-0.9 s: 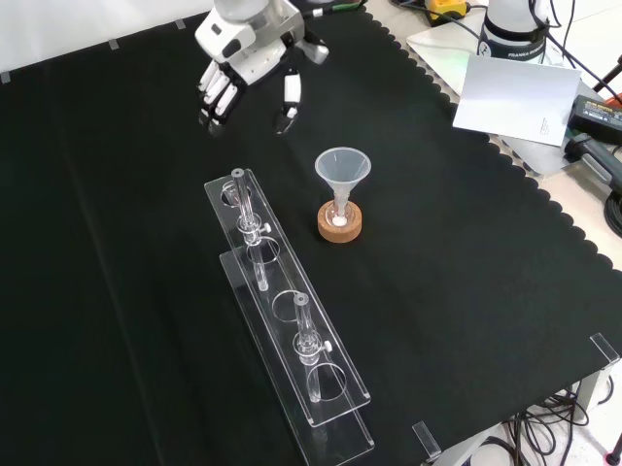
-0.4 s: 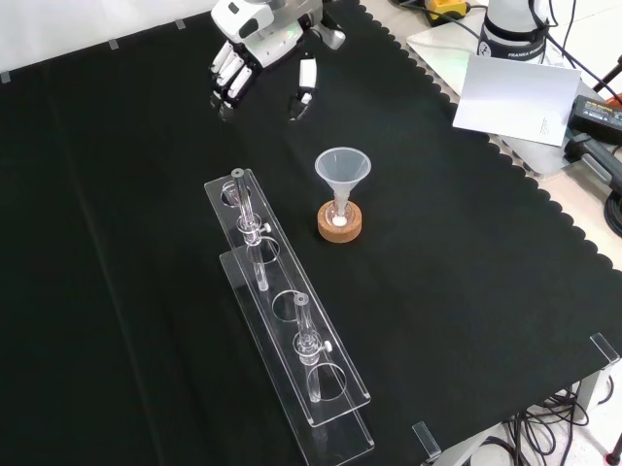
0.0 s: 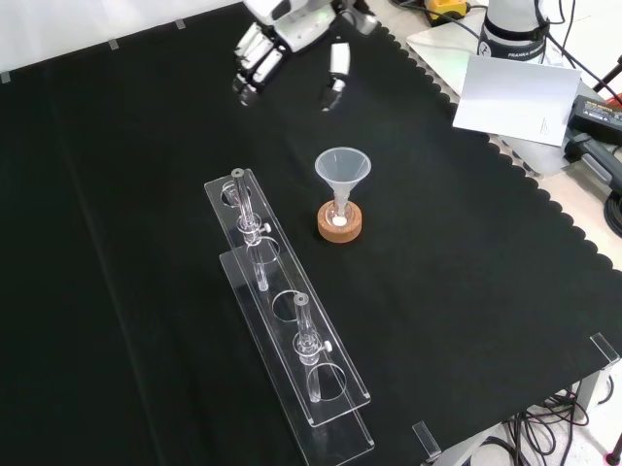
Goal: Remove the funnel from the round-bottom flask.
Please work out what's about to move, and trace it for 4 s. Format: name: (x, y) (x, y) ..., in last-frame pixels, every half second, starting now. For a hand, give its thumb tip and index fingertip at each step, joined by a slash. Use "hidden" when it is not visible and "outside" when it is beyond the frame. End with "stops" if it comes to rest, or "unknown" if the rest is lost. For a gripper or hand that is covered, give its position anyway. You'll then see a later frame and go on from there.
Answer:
translucent plastic funnel: (342, 175) (342, 175) (342, 175) (342, 175) (342, 175) (343, 172) (346, 159) (350, 146) (353, 136)
white five-fingered robot hand: (327, 108)/(247, 102) (371, 120)/(286, 116) (394, 139)/(307, 141) (396, 156)/(310, 164) (387, 168)/(303, 178) (382, 174)/(302, 185) (380, 164)/(308, 171) (379, 154)/(315, 158) (378, 146)/(321, 148)

